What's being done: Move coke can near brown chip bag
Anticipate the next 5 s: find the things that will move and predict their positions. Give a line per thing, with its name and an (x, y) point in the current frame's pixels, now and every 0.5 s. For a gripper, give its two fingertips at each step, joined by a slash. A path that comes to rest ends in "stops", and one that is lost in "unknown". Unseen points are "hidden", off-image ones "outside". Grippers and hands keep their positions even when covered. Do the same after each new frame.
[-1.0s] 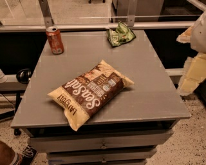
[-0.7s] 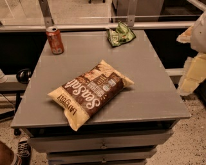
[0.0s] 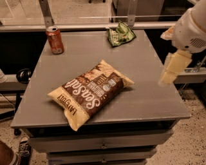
red coke can: (55, 40) (55, 40) (55, 40) (55, 40) (55, 40) (55, 40) (55, 40) (55, 40) (55, 40) (56, 39) (59, 37)
robot gripper: (161, 84)/(162, 36) (133, 70)/(138, 27) (105, 56)/(113, 16) (104, 56)/(112, 16) (94, 52)/(105, 14) (81, 48)/(93, 13) (68, 48)/(81, 17) (56, 48)/(69, 20) (49, 46)/(58, 25) (50, 41)/(58, 29) (52, 38)/(60, 27)

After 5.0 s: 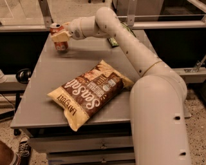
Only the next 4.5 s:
red coke can: (59, 37) (72, 38) (85, 39) (96, 45) (102, 50) (103, 52) (104, 53) stops
brown chip bag: (90, 93) (90, 93) (90, 93) (90, 94) (89, 96) stops
robot gripper: (52, 38)/(60, 27) (65, 39)/(73, 28) (77, 40)/(86, 29) (88, 46)/(97, 34) (95, 52)/(104, 38) (95, 53)/(105, 40) (96, 55)/(106, 42) (98, 63)/(110, 39) (109, 64)/(120, 36) (127, 62)/(137, 31)

